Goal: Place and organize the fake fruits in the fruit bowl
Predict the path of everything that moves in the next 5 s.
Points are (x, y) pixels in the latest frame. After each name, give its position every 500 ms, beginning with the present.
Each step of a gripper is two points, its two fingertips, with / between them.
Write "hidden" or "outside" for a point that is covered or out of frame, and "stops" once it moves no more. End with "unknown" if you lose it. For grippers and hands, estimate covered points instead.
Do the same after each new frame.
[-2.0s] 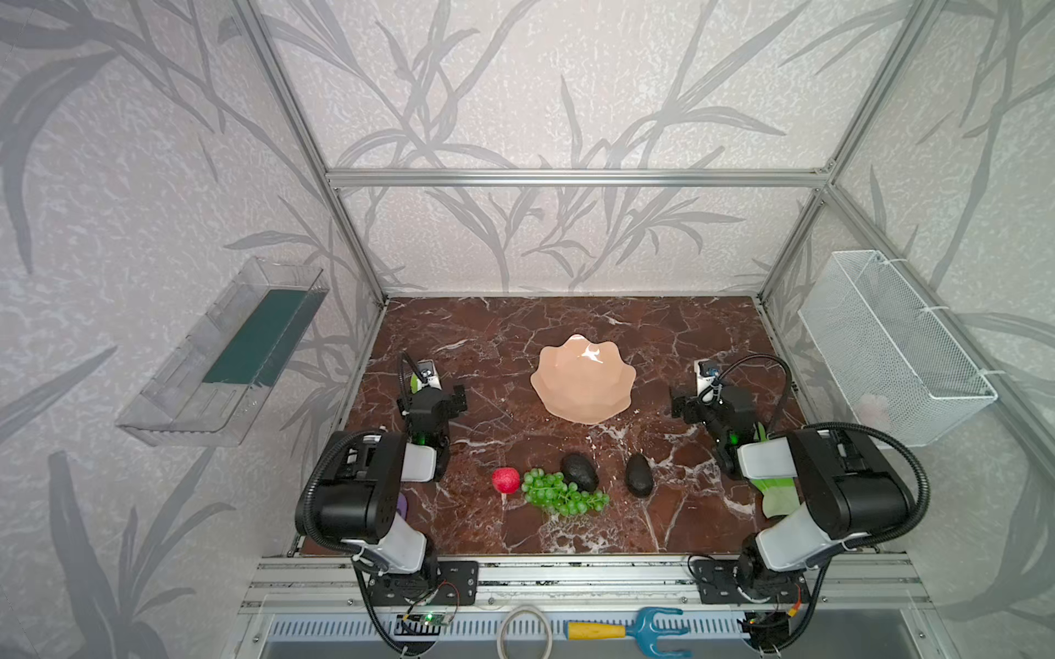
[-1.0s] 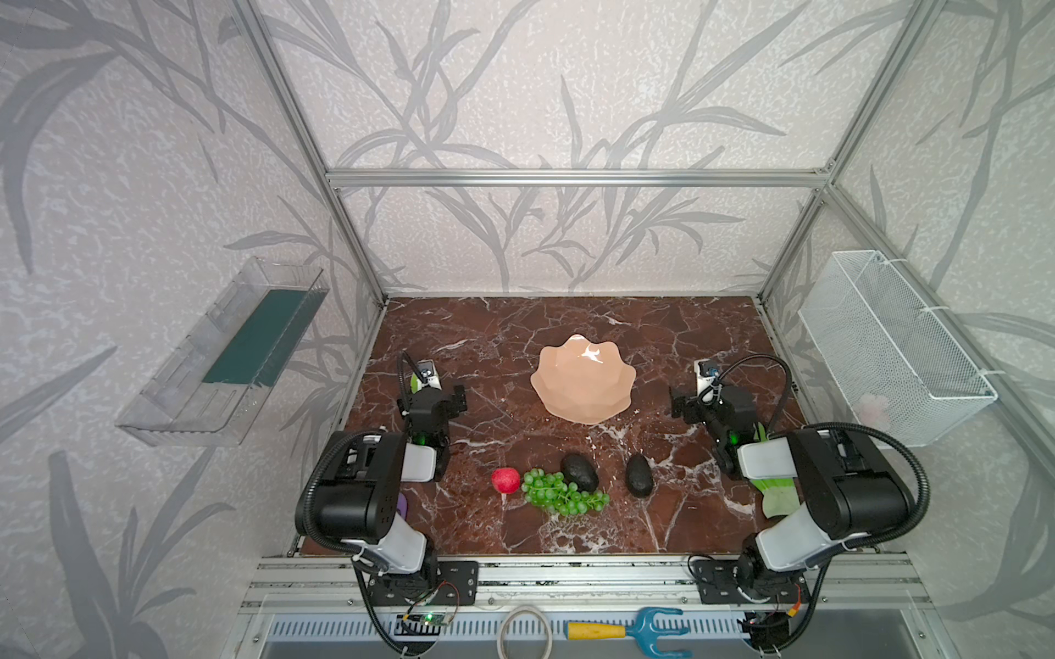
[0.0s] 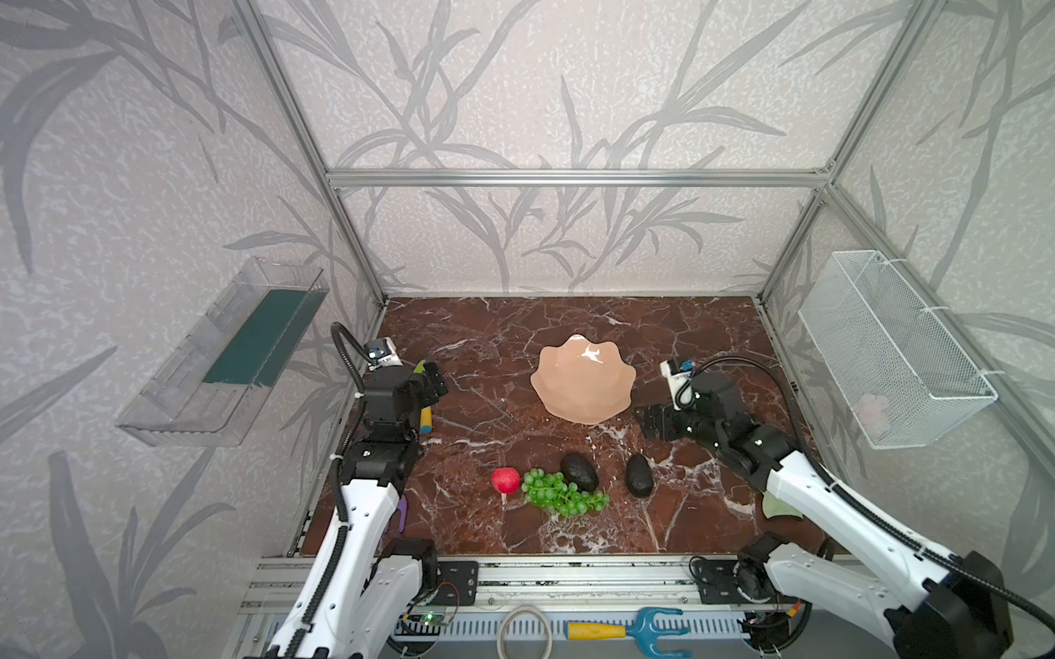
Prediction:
slim dark avocado: (638, 474) (638, 474) (638, 474) (635, 463) (591, 390) (575, 386) stops
left gripper: (396, 366)/(435, 362) (399, 372)/(437, 371) (399, 372)/(437, 371) (399, 372)/(437, 371) (399, 372)/(437, 371) (399, 372)/(437, 371) (399, 372)/(437, 371) (400, 374)/(438, 372) (437, 395)/(459, 386) (498, 455)/(501, 426) (507, 486)/(520, 461)
right gripper: (644, 433)/(648, 409) (630, 493)/(630, 461) (630, 494)/(631, 463) (631, 482)/(629, 450) (588, 410)/(585, 377) (573, 402)/(567, 374) (572, 402)/(565, 374) (571, 398)/(564, 369) (604, 418)/(598, 390) (618, 439)/(613, 411) (618, 440)/(613, 412)

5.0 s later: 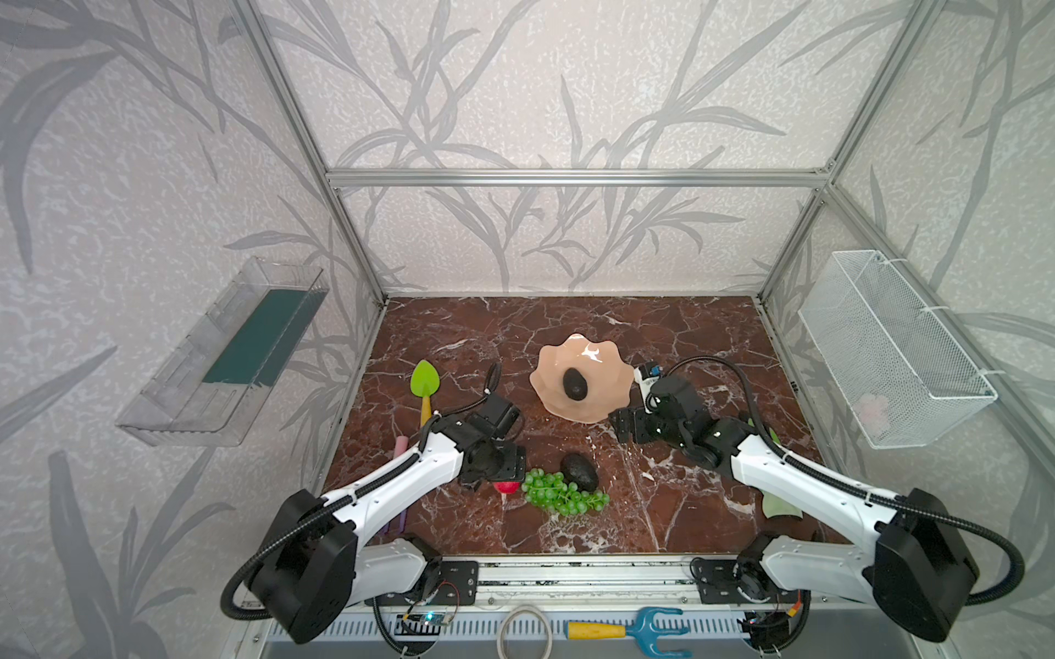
red apple: (506, 479) (506, 479) (501, 473) hidden (560, 393) stops
plump dark avocado: (579, 471) (579, 471) (579, 471) (579, 471) (579, 471) (579, 471) (579, 471) (579, 471) (579, 471) (586, 471) (610, 454)
left gripper: (508, 488)/(521, 463) (501, 491)/(518, 471) (496, 481)/(513, 463) (542, 400)/(556, 383) (552, 398)/(574, 391) (554, 400)/(577, 393) (540, 389)/(569, 380) (494, 385)/(518, 373) (425, 401)/(458, 393) stops
right gripper: (618, 440)/(613, 412) (618, 440)/(613, 412) (618, 440)/(613, 412) (630, 441)/(624, 411) (640, 451)/(633, 422) (640, 451)/(633, 422) (628, 459)/(619, 430) (601, 477)/(586, 449) (582, 489)/(565, 461) (588, 487)/(574, 460) (610, 470)/(599, 441)

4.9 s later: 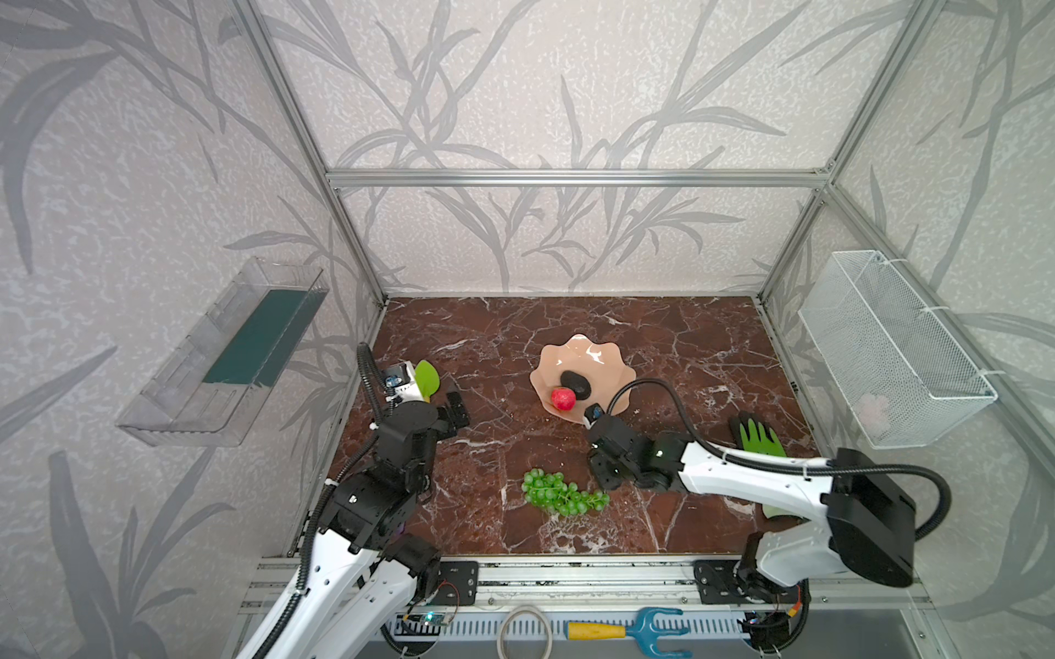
plump dark avocado: (603, 470) (630, 410) (609, 392) (601, 385) stops
green grape bunch: (562, 493) (562, 493) (562, 493) (562, 493) (562, 493) (562, 493) (562, 493) (562, 493) (561, 491) (563, 488) (561, 464)
right gripper: (603, 486)/(592, 458) (628, 427)/(620, 395) (609, 407)/(600, 379) (600, 401)/(591, 372) (602, 408)/(595, 379) (593, 483)/(572, 460) (577, 510)/(552, 492) (567, 514)/(541, 497) (561, 509)/(540, 494) (563, 501)/(542, 486) (566, 472)/(545, 455)

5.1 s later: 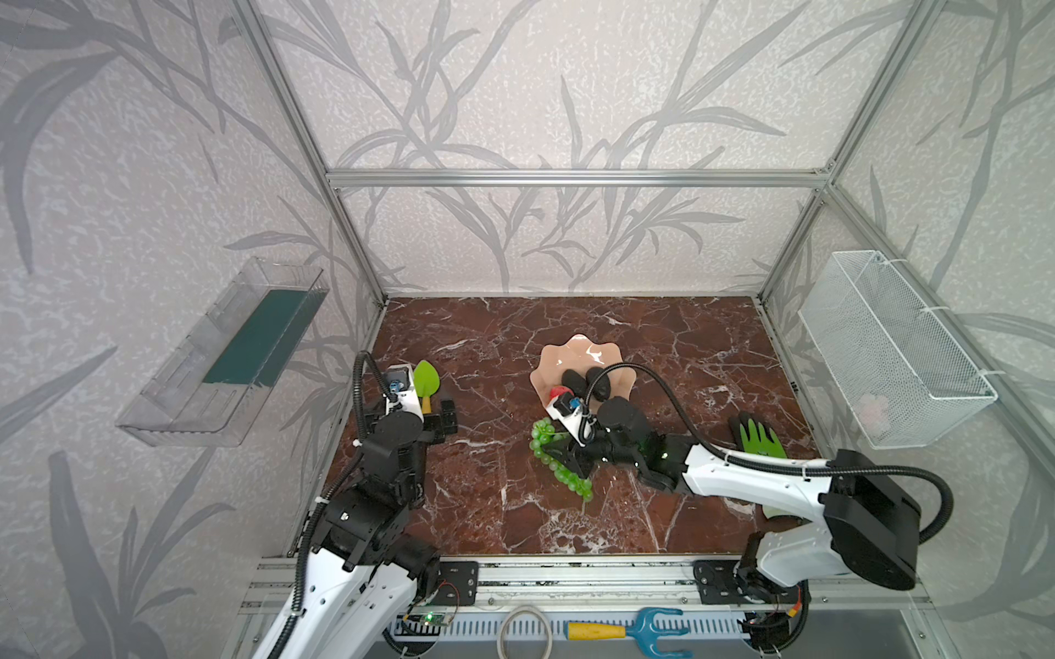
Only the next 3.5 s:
green grape bunch: (560, 458) (582, 402) (588, 384) (588, 384) (590, 358) (584, 377) stops
left gripper: (414, 405)/(450, 400) (414, 405)/(450, 400) (414, 405)/(450, 400) (415, 405)/(452, 400) (415, 405)/(452, 400) (415, 405)/(452, 400) (411, 390)/(458, 385) (407, 409)/(470, 392)
right gripper: (567, 465)/(546, 448) (588, 403)/(569, 387) (593, 385)/(579, 369) (593, 381)/(579, 364) (595, 359)/(580, 343) (590, 376)/(575, 361) (601, 379)/(585, 358) (643, 407)/(636, 379)

